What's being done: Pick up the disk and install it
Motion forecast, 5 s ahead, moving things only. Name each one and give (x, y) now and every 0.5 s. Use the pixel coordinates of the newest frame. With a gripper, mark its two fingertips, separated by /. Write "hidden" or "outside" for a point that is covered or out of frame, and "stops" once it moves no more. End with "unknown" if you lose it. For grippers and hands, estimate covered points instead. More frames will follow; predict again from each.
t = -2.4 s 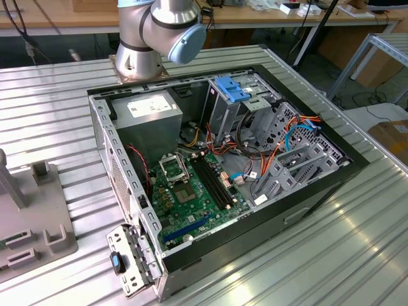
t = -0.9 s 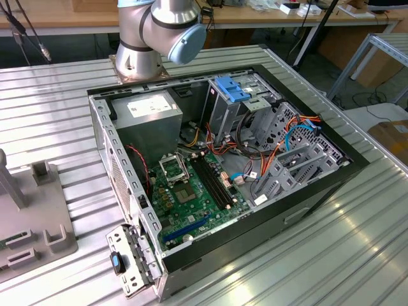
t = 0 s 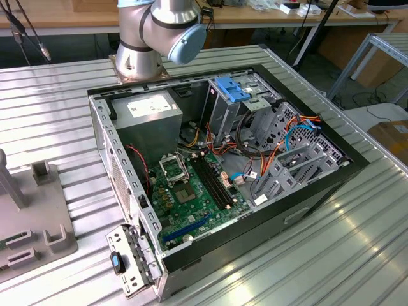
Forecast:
hard disk in blue caddy: hidden hidden hidden hidden hidden (5, 43) (19, 41) (32, 39) (48, 37) (69, 34) (91, 31)
gripper: outside outside outside outside outside outside outside outside outside/(22, 8) outside/(52, 7) outside/(80, 6)

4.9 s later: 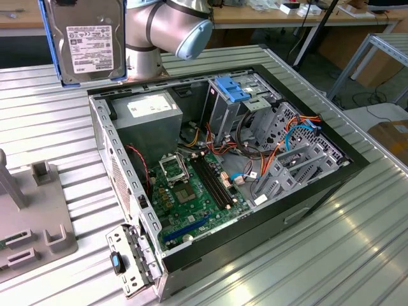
hard disk in blue caddy: (86, 32) (112, 30) (138, 28) (148, 27) (151, 29) (155, 34) (159, 39) (163, 43) (163, 43) (163, 43) (166, 48)
gripper: outside/(74, 6) outside/(101, 5) outside/(129, 5) outside/(142, 4) outside/(143, 5) (141, 3)/(148, 11) (147, 10)/(154, 19) (147, 12)/(155, 21) stops

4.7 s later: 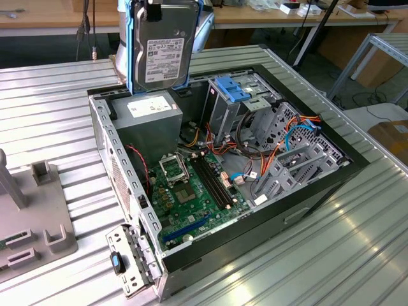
hard disk in blue caddy: (163, 43) (168, 51) (172, 57) (178, 65) (184, 75) (191, 85) (199, 97) (206, 108) (212, 116) (215, 121) (224, 121)
gripper: (148, 12)/(155, 21) (152, 17)/(159, 26) (159, 28)/(168, 38) (166, 38)/(175, 48) (172, 47)/(182, 59) (180, 58)/(190, 70) (186, 67)/(197, 80) (194, 79)/(206, 93) (200, 88)/(212, 102) (203, 92)/(216, 107) (212, 90)/(224, 105)

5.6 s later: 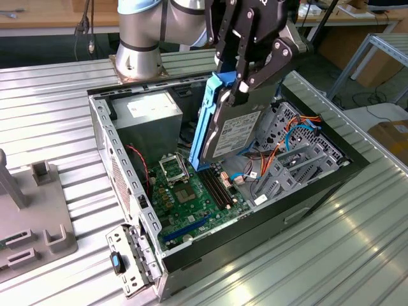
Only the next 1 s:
hard disk in blue caddy: (238, 118) (253, 115) (261, 113)
gripper: (231, 87)/(243, 101) (248, 84)/(261, 97) (260, 82)/(273, 95)

